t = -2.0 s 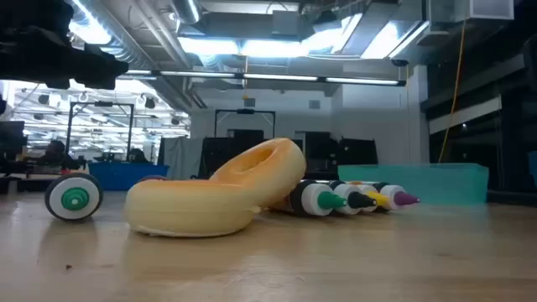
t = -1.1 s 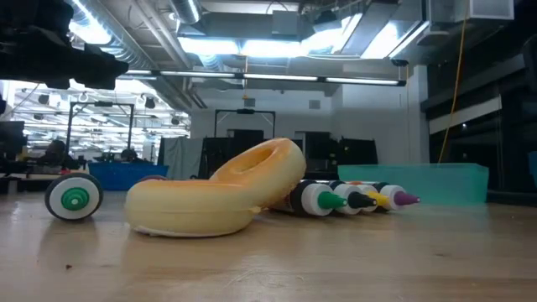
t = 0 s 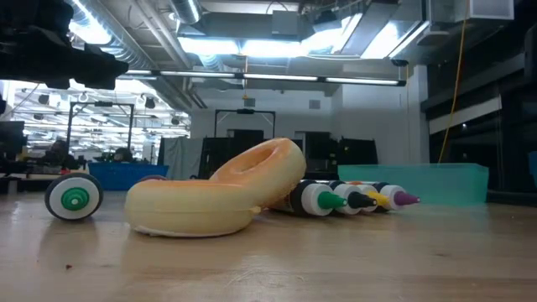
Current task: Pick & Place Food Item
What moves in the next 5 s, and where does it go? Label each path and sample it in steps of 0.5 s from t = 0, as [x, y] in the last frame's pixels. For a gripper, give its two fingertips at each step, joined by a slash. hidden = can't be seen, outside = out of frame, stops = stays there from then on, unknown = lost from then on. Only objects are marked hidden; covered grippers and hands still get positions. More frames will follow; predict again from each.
green-capped bottle: [299, 197] [299, 197] [299, 197] [299, 197] [299, 197] [299, 197] [299, 197] [299, 197] [299, 197] [299, 197] [310, 197]
robot's left gripper: [126, 68]/[109, 64] [126, 66]/[109, 66] [130, 62]/[115, 60] [137, 45]/[125, 38] [143, 51]/[136, 42] [147, 61]/[141, 53] [161, 66]/[157, 58] [188, 84]/[185, 82] [228, 105]/[214, 99] [280, 130]/[260, 132] [279, 160]/[261, 169]
robot's right gripper: outside outside [431, 46]/[422, 63] [428, 46]/[421, 67] [424, 49]/[421, 70] [420, 44]/[417, 66] [402, 20]/[404, 37] [352, 37]/[363, 42] [348, 38]/[359, 44] stops

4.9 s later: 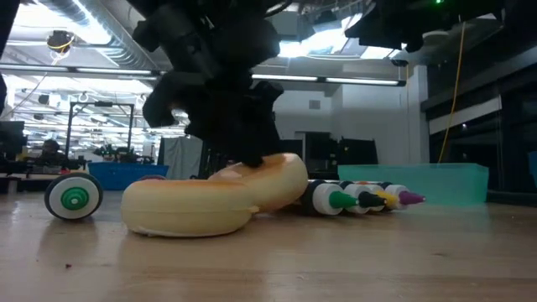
plain toy bagel: [258, 183] [256, 189] [254, 196] [251, 181] [256, 116] [201, 63] [178, 83] [154, 103] [144, 124] stops
plain toy bagel: [187, 208] [186, 208] [184, 208] [169, 209] stops
robot's left gripper: [280, 158]/[260, 167] [276, 165]/[258, 173] [272, 184]/[256, 190] [262, 188]/[260, 188] [274, 88]/[273, 88] [199, 59]/[199, 59] [144, 98]/[145, 98] [146, 103]/[146, 103] [142, 120]/[142, 120] stops

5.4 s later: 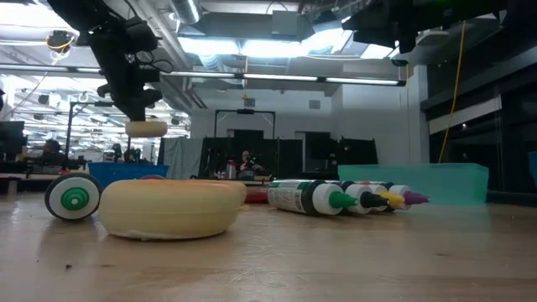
plain toy bagel: [147, 129] [142, 138] [135, 146] [134, 151] [131, 166] [129, 174] stops
toy donut with pink icing: [216, 192] [216, 192] [216, 192] [216, 192] [216, 192] [216, 192] [216, 192] [216, 192] [215, 192] [217, 168] [226, 106]
robot's left gripper: [143, 125]/[144, 125] [132, 138]/[133, 138] [131, 139]/[132, 140] [130, 138]/[136, 144] [133, 141]/[141, 147] [133, 119]/[141, 123] [172, 100]/[171, 93] [206, 162]/[198, 160] [215, 187]/[205, 189] [212, 193]/[209, 196] [242, 111]/[241, 111]

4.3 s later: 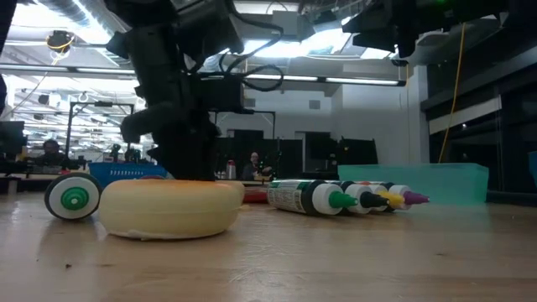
toy donut with pink icing: [213, 193] [222, 131] [220, 82] [172, 87] [142, 126] [137, 125] [132, 126] [129, 134] [131, 147] [134, 157] [134, 157]
robot's left gripper: [212, 194]/[204, 199] [224, 164]/[223, 163] [224, 71]/[224, 71] [175, 93]/[175, 93] [148, 127]/[149, 127] [144, 122]/[144, 122] [135, 129]/[135, 129] [134, 136]/[135, 137] [132, 138]/[136, 139] [131, 137]/[138, 139] [138, 140]/[143, 141]

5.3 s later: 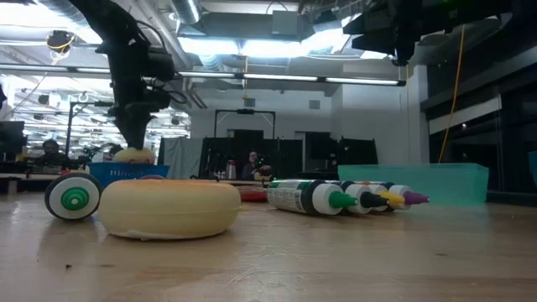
robot's left gripper: [135, 149]/[139, 150] [135, 153]/[137, 154] [135, 148]/[135, 148] [129, 144]/[129, 144] [129, 154]/[129, 154] [126, 153]/[130, 156] [149, 129]/[154, 130] [187, 83]/[179, 75] [207, 113]/[188, 100] [207, 175]/[186, 166] [201, 183]/[178, 172]

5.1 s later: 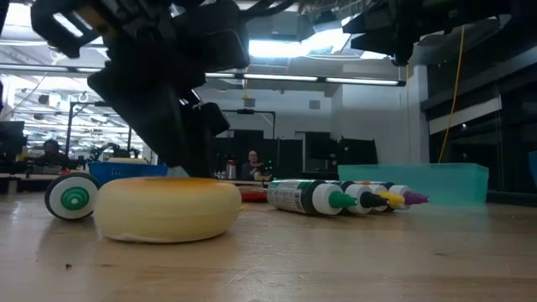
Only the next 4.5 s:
plain toy bagel: [168, 210] [166, 211] [167, 211] [177, 199] [197, 137] [185, 80] [142, 95] [140, 105] [148, 111] [147, 123]
robot's left gripper: [203, 179]/[180, 164] [202, 185]/[181, 175] [202, 183]/[178, 168] [199, 216]/[182, 210] [237, 123]/[236, 123] [181, 80]/[181, 80] [130, 107]/[131, 107] [134, 112]/[134, 112] [155, 105]/[156, 105] [141, 126]/[142, 126]

